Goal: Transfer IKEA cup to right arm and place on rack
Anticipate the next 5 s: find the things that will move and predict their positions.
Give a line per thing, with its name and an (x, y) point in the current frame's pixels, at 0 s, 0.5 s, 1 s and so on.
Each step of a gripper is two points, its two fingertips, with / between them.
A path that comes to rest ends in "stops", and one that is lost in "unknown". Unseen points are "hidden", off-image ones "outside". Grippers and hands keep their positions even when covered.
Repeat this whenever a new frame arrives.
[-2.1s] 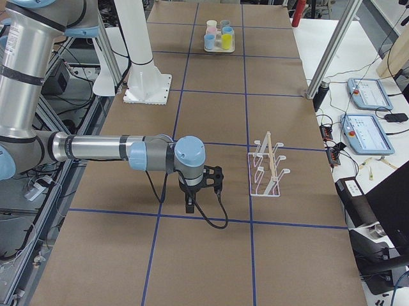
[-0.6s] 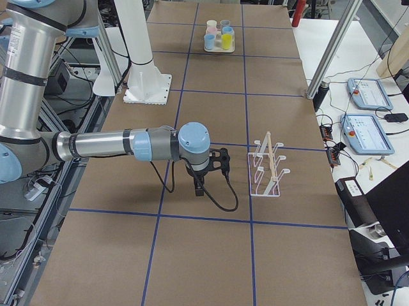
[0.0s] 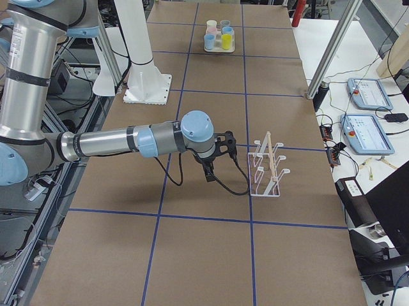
grey cup: (225, 25) (225, 25) (225, 25) (225, 25) (225, 25) (225, 25) (225, 25) (225, 25) (229, 21) (235, 15) (238, 11)
robot's left gripper: outside outside outside (238, 4)/(231, 9) (233, 11)/(227, 16) (232, 16)/(226, 21) (230, 20)/(226, 24) (228, 24)/(227, 25) (231, 24)/(231, 24) (238, 12)/(237, 12) (240, 4)/(240, 4)
robot's right gripper: (206, 155)/(211, 176) (210, 151)/(216, 172) (216, 139)/(223, 159) (213, 131)/(220, 150) (213, 124)/(219, 142) (213, 123)/(219, 140) (213, 122)/(219, 140) (213, 122)/(219, 140) (213, 122)/(219, 139) (218, 114)/(226, 129) (225, 98)/(235, 111)

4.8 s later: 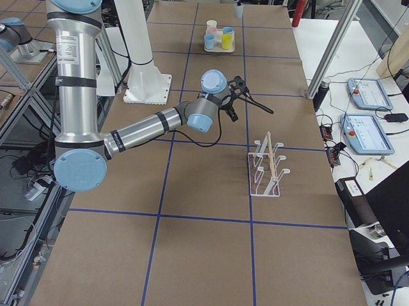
grey cup: (238, 11) (237, 11) (235, 13) (229, 27) (224, 39) (219, 40) (215, 41) (212, 45) (211, 47) stops
robot's left gripper: (240, 6)/(240, 6) (239, 4)/(239, 4) (234, 13)/(234, 13) (231, 33)/(231, 33) (223, 40)/(223, 40) (217, 41)/(217, 41) (214, 44)/(214, 44) (210, 48)/(210, 48) stops
robot's right gripper: (224, 103)/(234, 118) (225, 84)/(235, 96) (226, 67)/(238, 78) (218, 62)/(231, 69) (210, 58)/(223, 64) (206, 55)/(220, 61) (205, 54)/(218, 59) (204, 52)/(217, 58) (202, 51)/(215, 57) stops

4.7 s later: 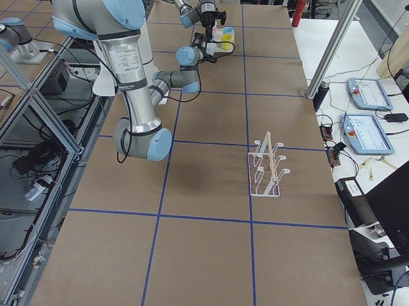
grey cup: (211, 48) (211, 49) (211, 50) (214, 54) (219, 62) (226, 67) (236, 79) (247, 101) (258, 122) (273, 135) (290, 144)
robot's left gripper: (210, 49)/(210, 49) (210, 50)/(210, 49) (209, 50)/(210, 47) (213, 47)/(213, 42) (223, 36)/(221, 33) (229, 23)/(225, 23) (230, 16)/(225, 18) stops
robot's right gripper: (202, 53)/(214, 58) (202, 53)/(213, 57) (203, 54)/(213, 59) (202, 57)/(212, 62) (207, 66)/(217, 71) (221, 74)/(231, 79) (234, 85)/(244, 89) (246, 107)/(258, 107) (254, 129)/(268, 123) (273, 144)/(287, 134) (287, 151)/(300, 140)

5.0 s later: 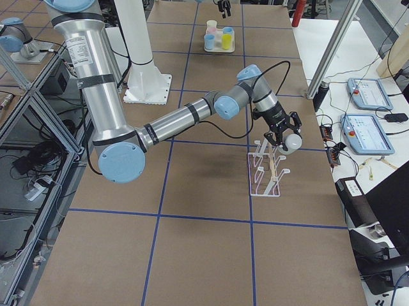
grey cup: (290, 143) (291, 147) (290, 151) (287, 154) (285, 156) (284, 156) (283, 157) (283, 161) stops
robot's right gripper: (287, 151)/(300, 140) (290, 154)/(302, 144) (287, 157)/(299, 147) (284, 160)/(296, 150) (283, 161)/(294, 152) (282, 163)/(293, 154) (280, 162)/(292, 153) (279, 162)/(292, 152) (279, 160)/(293, 149) (271, 138)/(289, 128) (256, 111)/(273, 109)

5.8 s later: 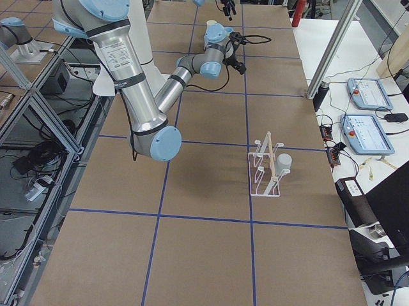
light blue cup: (228, 33) (228, 33) (228, 33) (228, 33) (228, 33) (229, 32) (232, 21) (227, 17) (220, 14) (217, 21) (213, 28)
robot's left gripper: (235, 16)/(232, 21) (235, 20)/(231, 25) (232, 26)/(229, 29) (231, 29)/(229, 30) (230, 30)/(230, 30) (231, 28)/(231, 28) (235, 17)/(235, 17) (231, 9)/(231, 9) (224, 12)/(224, 12) (217, 19)/(217, 19) (215, 29)/(215, 29)
robot's right gripper: (228, 65)/(241, 72) (225, 58)/(238, 66) (224, 58)/(237, 66) (224, 59)/(237, 67) (224, 59)/(237, 67) (223, 62)/(236, 69) (220, 65)/(233, 72) (214, 60)/(227, 67) (206, 54)/(220, 60) (201, 51)/(216, 55) (200, 50)/(214, 55)

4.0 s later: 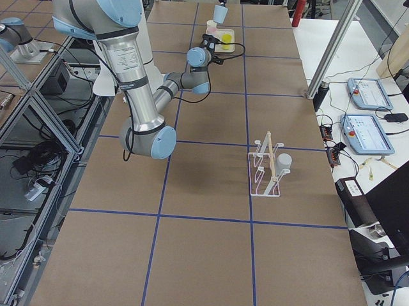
light blue cup: (220, 14) (217, 21) (213, 28) (211, 34) (210, 37) (208, 41) stops
robot's left gripper: (223, 12)/(223, 12) (217, 19)/(217, 19) (215, 29)/(215, 29) (214, 36)/(214, 36) (212, 41)/(212, 40) (210, 43)/(210, 42) (209, 44)/(209, 44) (208, 45)/(208, 45) (208, 45)/(208, 45) (207, 45)/(207, 45) (208, 46)/(205, 40)
robot's right gripper: (205, 54)/(219, 60) (201, 50)/(216, 55) stops

